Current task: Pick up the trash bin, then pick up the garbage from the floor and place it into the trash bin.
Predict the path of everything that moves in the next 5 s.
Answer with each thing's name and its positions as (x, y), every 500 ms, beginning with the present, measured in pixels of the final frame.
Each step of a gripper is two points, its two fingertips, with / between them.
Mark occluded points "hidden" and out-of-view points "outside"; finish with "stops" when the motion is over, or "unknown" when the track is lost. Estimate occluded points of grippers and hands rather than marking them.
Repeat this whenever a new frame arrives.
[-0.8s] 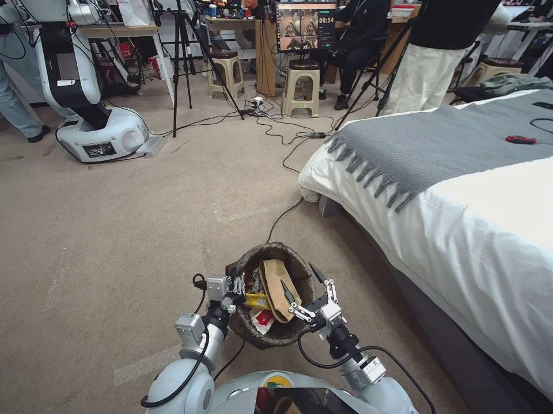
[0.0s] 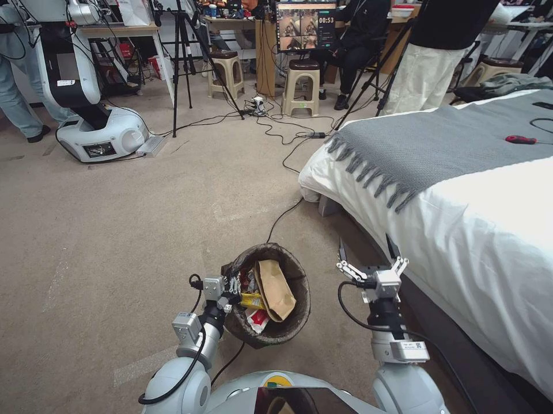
lined trash bin with garbage: (266, 295) (267, 293) (267, 292) (266, 290) (266, 291) (265, 294) (258, 292) (252, 290) (248, 289) (250, 289) (254, 288)
robot's left gripper: (240, 263)/(243, 264) (239, 262)/(242, 262) (239, 261)/(242, 261) (238, 259)/(241, 259) (236, 257)/(239, 257) (244, 264)/(247, 264) (239, 263)/(241, 262) (222, 267)/(224, 266) (219, 273)/(220, 272) (220, 280)/(227, 275) (216, 278)/(236, 267)
robot's right gripper: (386, 236)/(341, 239) (381, 260)/(340, 261) (380, 258)/(339, 259) (379, 257)/(338, 258) (378, 257)/(337, 258) (376, 255)/(335, 257) (375, 257)/(334, 259) (374, 257)/(333, 260) stops

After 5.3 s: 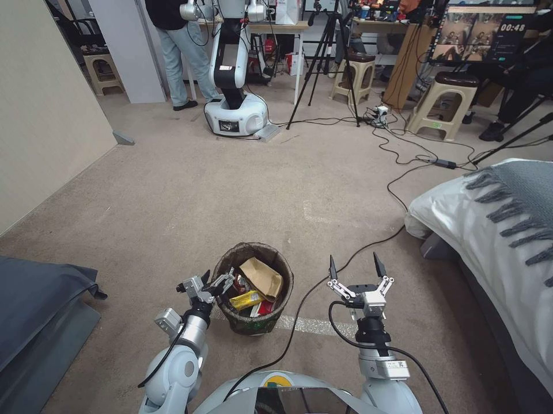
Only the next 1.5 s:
robot's left gripper: (213, 270)/(236, 260) (201, 259)/(234, 261) (193, 261)/(229, 265) (193, 261)/(228, 264)

